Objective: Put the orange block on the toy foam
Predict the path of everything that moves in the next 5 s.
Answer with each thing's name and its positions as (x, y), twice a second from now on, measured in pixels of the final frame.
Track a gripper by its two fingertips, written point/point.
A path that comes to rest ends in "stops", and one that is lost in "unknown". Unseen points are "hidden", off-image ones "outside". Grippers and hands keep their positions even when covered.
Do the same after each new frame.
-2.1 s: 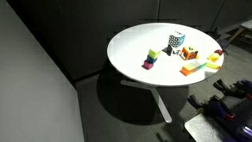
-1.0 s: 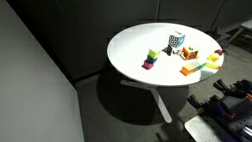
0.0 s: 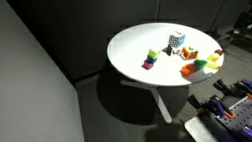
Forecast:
gripper: (250, 33)/(236, 39) (246, 41)/(231, 46) (234, 43)/(220, 48) (231, 45)/(217, 50) (231, 45)/(217, 50) (226, 48)/(213, 52) (216, 51)/(205, 56) (206, 53)/(195, 58) (198, 56)/(188, 61) (195, 61)/(186, 66) (191, 62)/(184, 68)

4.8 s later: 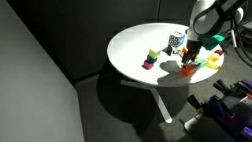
gripper: (192, 62)/(185, 68) (190, 61)/(184, 67) (189, 60)/(186, 68) (188, 60)/(186, 67) (188, 60)/(186, 68) (186, 62)/(185, 70) (183, 62)/(183, 70) (183, 62)/(184, 71) stops

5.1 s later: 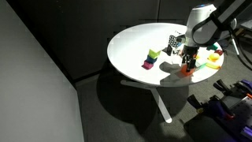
orange block: (188, 70) (188, 70) (188, 69) (189, 68) (188, 67) (186, 64) (183, 60) (181, 56) (178, 52) (176, 48) (173, 44)
gripper: (183, 63)/(187, 72) (184, 63)/(188, 71) (185, 63)/(189, 71) (185, 65)/(188, 71) (185, 64)/(186, 69) (183, 61)/(183, 66) (182, 57)/(180, 61) (179, 53)/(175, 57) (178, 48)/(173, 52) (176, 45)/(171, 48) (173, 41)/(168, 43)

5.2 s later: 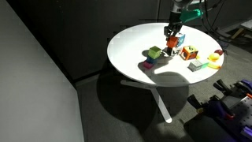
orange block: (172, 42) (172, 39) (171, 36) (171, 35) (171, 35) (171, 33) (172, 29) (174, 27) (176, 28) stops
gripper: (173, 39)/(167, 41) (172, 33)/(166, 35) (172, 32)/(167, 33) (172, 32)/(167, 34) (172, 32)/(167, 34) (172, 31)/(166, 32) (172, 27)/(166, 28) (177, 25)/(170, 25) (178, 26)/(172, 26) stops

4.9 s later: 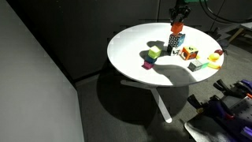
orange block: (177, 28) (178, 29) (178, 30) (179, 30) (180, 31) stops
gripper: (179, 25)/(172, 26) (179, 26)/(173, 26) (179, 27)/(173, 27) (180, 27)/(174, 28) (182, 28)/(175, 28) (182, 28)/(175, 29) (185, 27)/(174, 28) (185, 26)/(173, 27) (184, 23)/(173, 24) (181, 18)/(170, 19) (180, 13)/(171, 14)

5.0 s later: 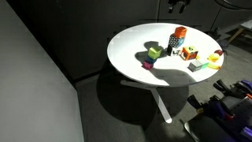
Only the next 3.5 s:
gripper: (180, 13)/(171, 14) (185, 10)/(174, 11) (192, 4)/(182, 7) outside/(185, 1) outside outside outside outside

